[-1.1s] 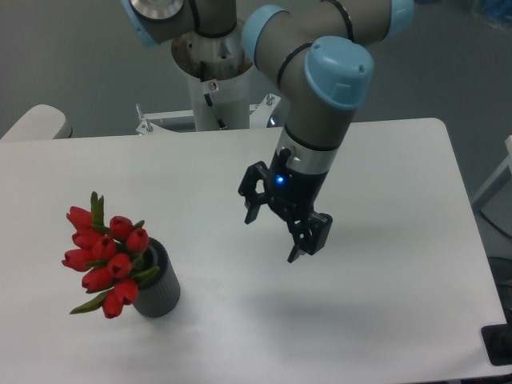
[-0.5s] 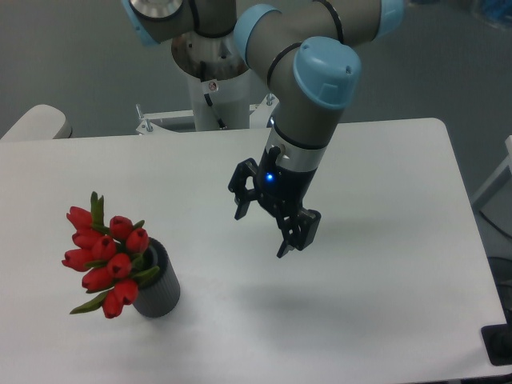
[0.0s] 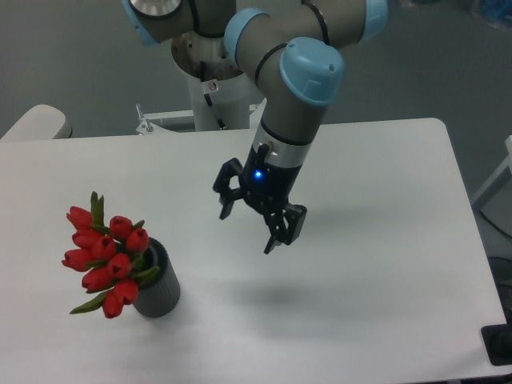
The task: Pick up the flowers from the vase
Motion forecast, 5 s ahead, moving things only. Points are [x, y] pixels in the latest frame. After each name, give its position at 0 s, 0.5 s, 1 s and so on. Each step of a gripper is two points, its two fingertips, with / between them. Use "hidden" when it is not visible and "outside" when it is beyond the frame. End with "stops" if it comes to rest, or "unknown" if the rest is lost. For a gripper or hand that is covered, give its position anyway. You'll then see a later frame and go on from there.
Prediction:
red tulip bouquet: [111, 258] [111, 258] [111, 258] [111, 258] [111, 258] [105, 256] [100, 254] [102, 253] [105, 247] [107, 231] [109, 215]
gripper: [269, 247]/[228, 216] [228, 253]/[185, 221] [170, 245]/[132, 208] [148, 263]/[116, 224] [144, 271]/[113, 231] [134, 275]/[105, 234] [124, 274]/[108, 250] [124, 273]/[112, 257] [126, 271]/[115, 256] [133, 261]/[119, 247] [124, 241]/[109, 226]

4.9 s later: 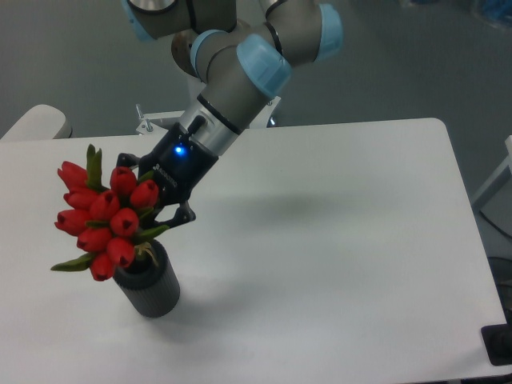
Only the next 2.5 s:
red tulip bouquet: [109, 217] [111, 199] [130, 189] [210, 205] [291, 220] [353, 232]
gripper: [125, 243]/[110, 228] [121, 237]/[104, 221] [128, 223]/[109, 207] [204, 233]/[182, 218] [321, 258]/[299, 247] [348, 269]/[326, 258]

